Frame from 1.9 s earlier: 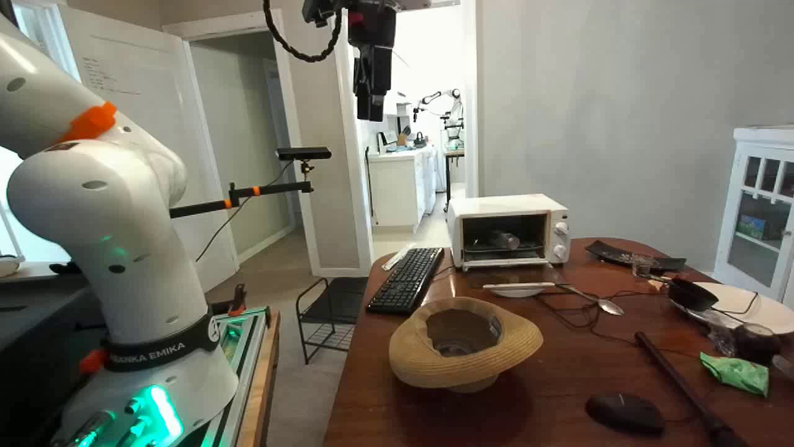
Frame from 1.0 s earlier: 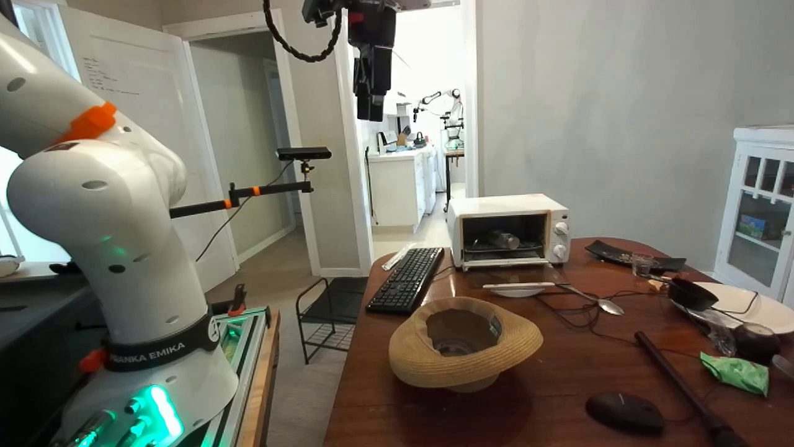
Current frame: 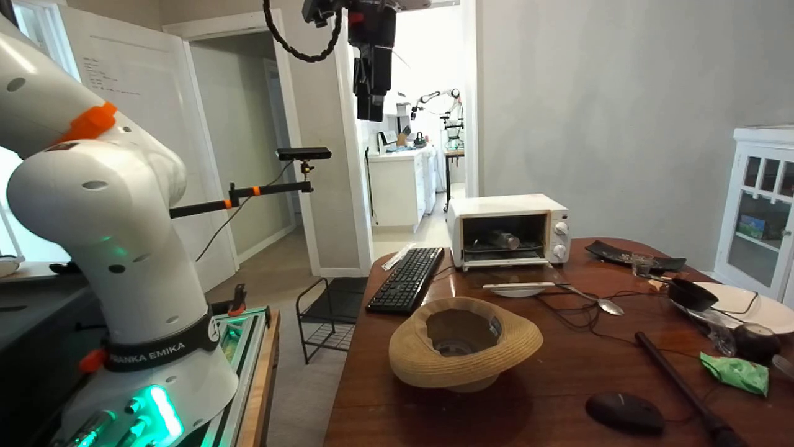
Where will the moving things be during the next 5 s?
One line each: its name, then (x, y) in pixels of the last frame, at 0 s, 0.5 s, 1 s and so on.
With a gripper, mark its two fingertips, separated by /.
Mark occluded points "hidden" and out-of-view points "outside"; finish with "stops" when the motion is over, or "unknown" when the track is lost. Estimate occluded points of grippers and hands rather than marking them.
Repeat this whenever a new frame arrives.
gripper: (376, 122)/(363, 121) (376, 122)/(363, 121) (377, 130)/(364, 125) (386, 170)/(376, 150) (413, 191)/(414, 169) (422, 196)/(426, 176) (435, 204)/(440, 183) (470, 232)/(473, 209) (493, 241)/(496, 218) (497, 242)/(500, 219) (490, 253)/(493, 229)

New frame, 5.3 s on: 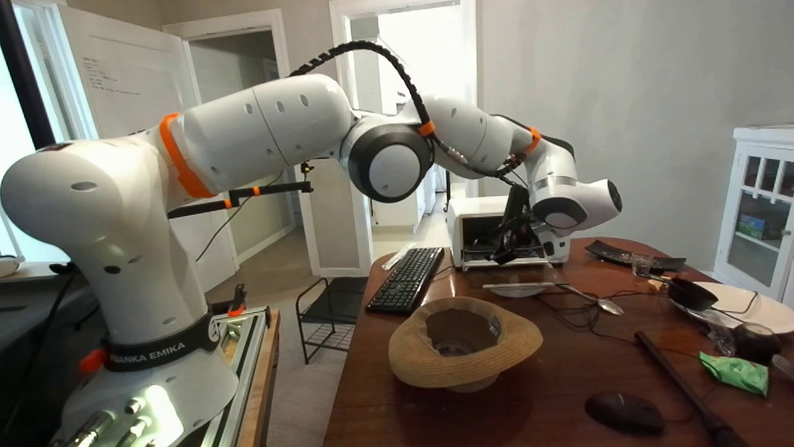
gripper: (486, 259)/(492, 236) (485, 249)/(497, 229) (486, 251)/(499, 231) (480, 259)/(495, 241) (490, 249)/(509, 234) (493, 245)/(513, 230) (499, 247)/(518, 230) (503, 248)/(521, 229) (508, 251)/(525, 231) (505, 250)/(519, 234) (506, 247)/(515, 237)

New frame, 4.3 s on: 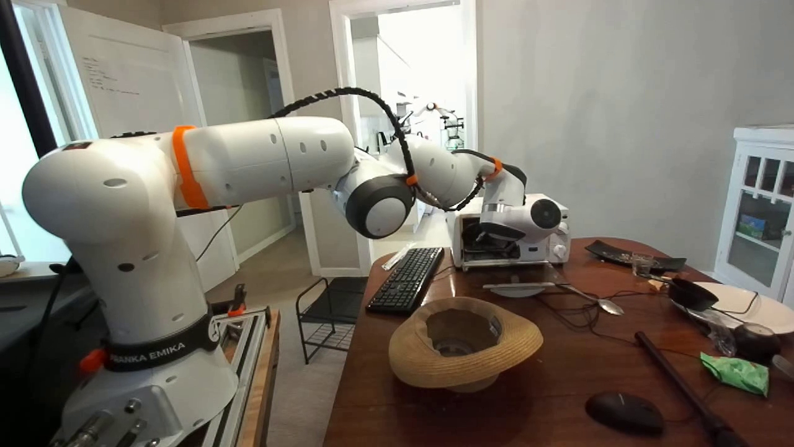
gripper: (506, 250)/(521, 233) (505, 248)/(516, 236) (506, 247)/(515, 237) (511, 247)/(519, 237) (520, 252)/(528, 242) (538, 256)/(549, 246) (529, 232)/(539, 223) (528, 217)/(539, 208) (517, 208)/(529, 200) (505, 200)/(516, 192) (490, 198)/(500, 189)

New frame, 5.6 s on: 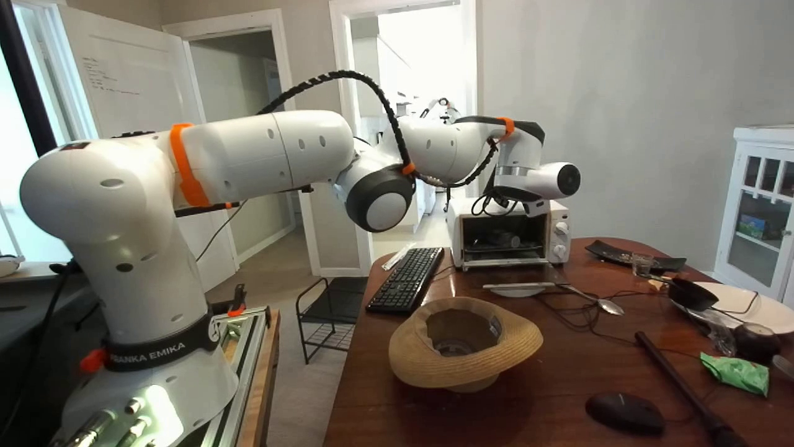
gripper: (493, 195)/(499, 183) (508, 187)/(509, 174) (528, 185)/(523, 172) (532, 185)/(526, 173) (526, 183)/(516, 174) (515, 191)/(502, 187) (521, 195)/(508, 196) (532, 191)/(519, 196) (528, 201)/(514, 203) (526, 204)/(508, 202) (537, 204)/(510, 199)

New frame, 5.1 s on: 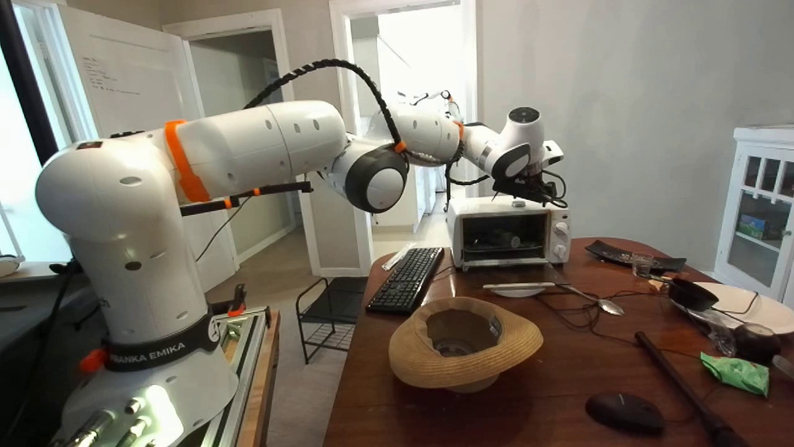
gripper: (543, 204)/(516, 198) (554, 223)/(528, 209) (525, 242)/(504, 221) (519, 255)/(505, 232) (527, 264)/(518, 239) (524, 264)/(518, 239) (502, 269)/(503, 246) (485, 252)/(494, 231) (496, 247)/(510, 228) stops

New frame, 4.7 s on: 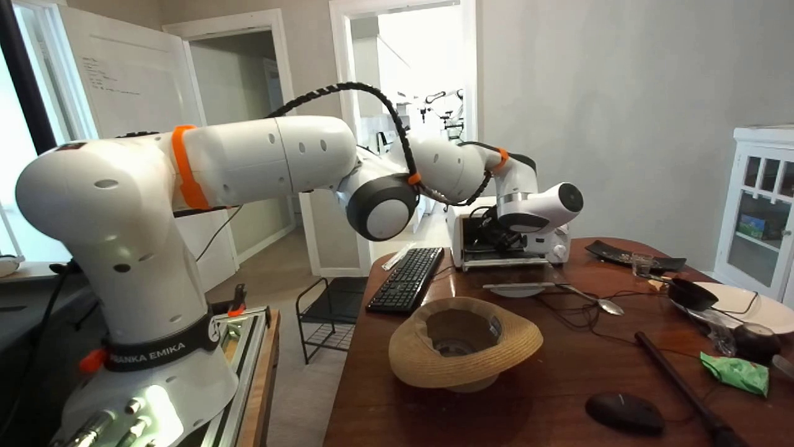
gripper: (496, 249)/(513, 233) (488, 246)/(508, 234) (495, 244)/(518, 234) (492, 246)/(514, 237) (491, 246)/(513, 237) (499, 247)/(522, 239) (492, 241)/(515, 234) (476, 239)/(498, 233) (478, 249)/(500, 243) (484, 246)/(507, 240) (485, 241)/(508, 233)

